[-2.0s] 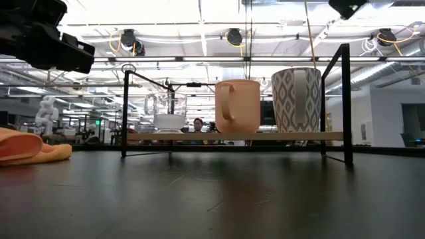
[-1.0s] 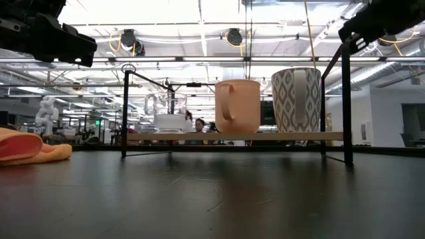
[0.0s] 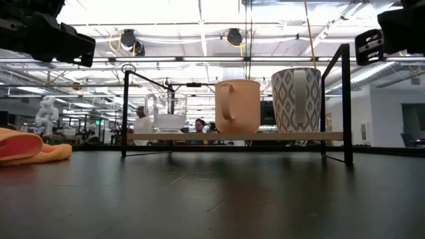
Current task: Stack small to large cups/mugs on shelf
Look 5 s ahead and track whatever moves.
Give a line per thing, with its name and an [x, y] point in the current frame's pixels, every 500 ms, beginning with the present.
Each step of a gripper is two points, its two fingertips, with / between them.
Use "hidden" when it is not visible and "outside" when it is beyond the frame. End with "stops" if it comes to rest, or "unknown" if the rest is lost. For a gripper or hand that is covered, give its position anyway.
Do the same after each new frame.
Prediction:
left gripper: [92, 55]/[94, 50] [90, 52]/[92, 49] [86, 53]/[88, 50] [83, 57]/[85, 53] [81, 58]/[83, 54] [81, 60]/[82, 56] [80, 60]/[82, 56] [80, 63]/[82, 59] stops
right gripper: [357, 52]/[356, 48] [363, 47]/[361, 45] [364, 44]/[363, 42] stops

